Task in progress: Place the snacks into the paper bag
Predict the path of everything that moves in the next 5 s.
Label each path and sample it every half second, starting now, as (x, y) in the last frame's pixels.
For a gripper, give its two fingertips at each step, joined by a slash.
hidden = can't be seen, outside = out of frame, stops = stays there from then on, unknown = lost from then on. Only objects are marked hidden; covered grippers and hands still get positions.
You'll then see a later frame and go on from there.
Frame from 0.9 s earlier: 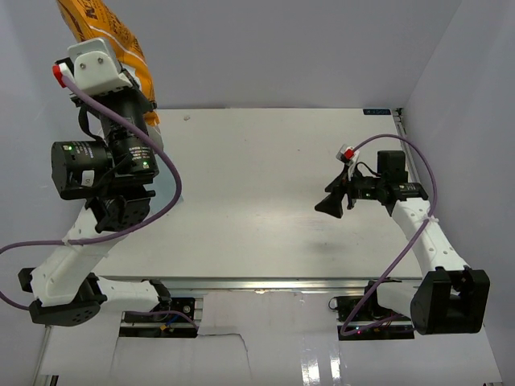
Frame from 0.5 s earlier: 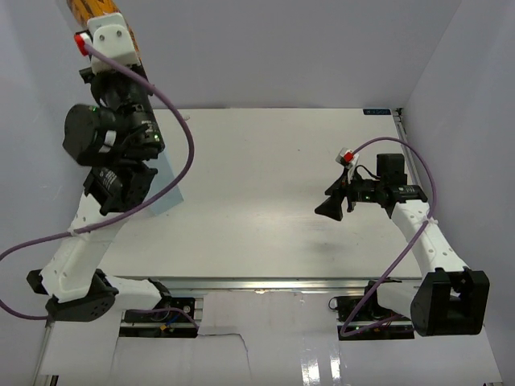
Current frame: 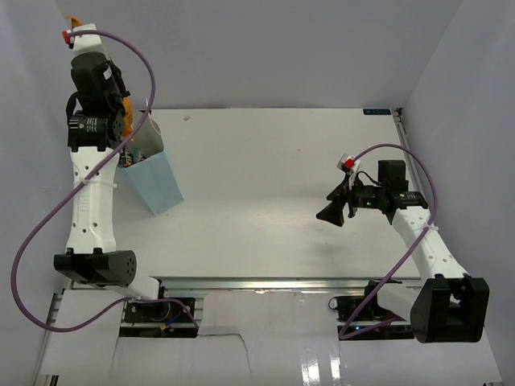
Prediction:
orange snack bag: (105, 80) (119, 103) (129, 122) (132, 130) (133, 128) (144, 134) (145, 137) (145, 136) (143, 136) (143, 135) (145, 139)
robot's left gripper: (107, 79)/(107, 79) (116, 104)/(116, 104) (123, 131)/(131, 129) (105, 107)/(133, 99) (128, 117)/(134, 115) (151, 145)/(151, 145) (147, 155)/(147, 154) (129, 148)/(145, 133) (118, 121)/(136, 107) (134, 122)/(150, 112) (132, 127)/(132, 127)

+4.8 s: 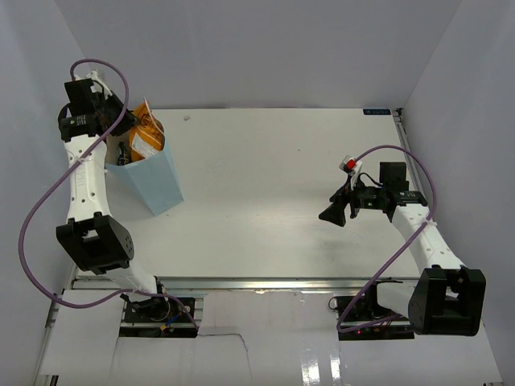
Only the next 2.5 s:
robot's left gripper: (138, 121)/(138, 121) (131, 142)/(131, 142) (130, 148)/(134, 145) (114, 122)/(133, 107) (136, 128)/(159, 120) (180, 205)/(197, 207)
robot's right gripper: (319, 215)/(329, 199) (319, 215)/(329, 199) (319, 215)/(329, 200) (319, 215)/(329, 200) (327, 201)/(341, 185) (345, 179)/(369, 170)

